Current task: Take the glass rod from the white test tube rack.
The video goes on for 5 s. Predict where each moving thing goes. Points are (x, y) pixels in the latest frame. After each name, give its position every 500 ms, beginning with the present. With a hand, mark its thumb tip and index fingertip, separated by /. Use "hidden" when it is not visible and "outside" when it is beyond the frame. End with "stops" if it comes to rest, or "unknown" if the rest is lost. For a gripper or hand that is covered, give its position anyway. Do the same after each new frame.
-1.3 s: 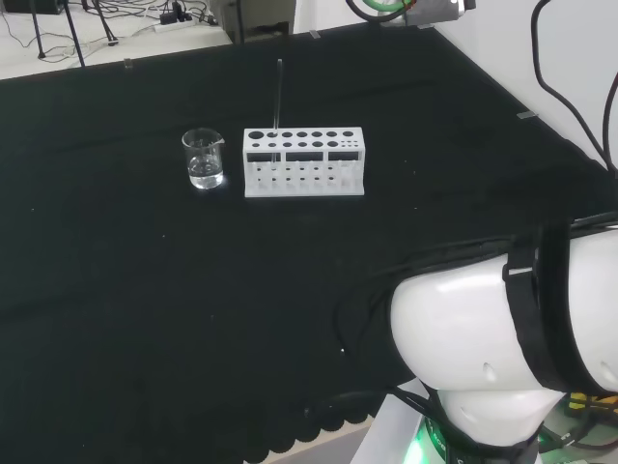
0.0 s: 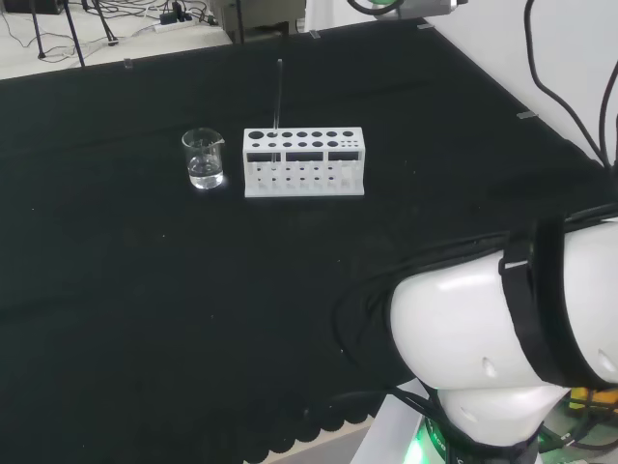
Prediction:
white robot hand: outside outside outside outside outside outside (267, 18)/(274, 0) (255, 40)/(265, 6) (257, 54)/(263, 16) (261, 72)/(266, 41) (273, 70)/(281, 44)

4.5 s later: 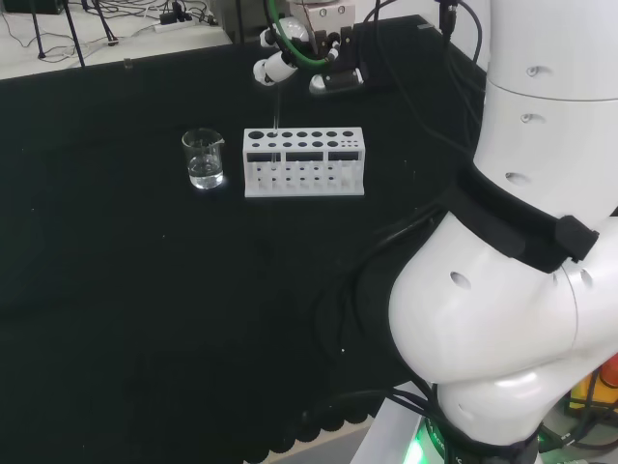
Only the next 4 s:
clear glass rod: (276, 121) (276, 121) (276, 121) (274, 121) (272, 121) (271, 119) (268, 105) (267, 86) (269, 72)
white robot hand: (261, 72)/(266, 41) (273, 70)/(281, 44) (270, 72)/(277, 49) (268, 77)/(272, 60) (266, 82)/(267, 69) (264, 84)/(263, 72) (261, 70)/(257, 57) (258, 49)/(254, 36) (260, 34)/(256, 20)

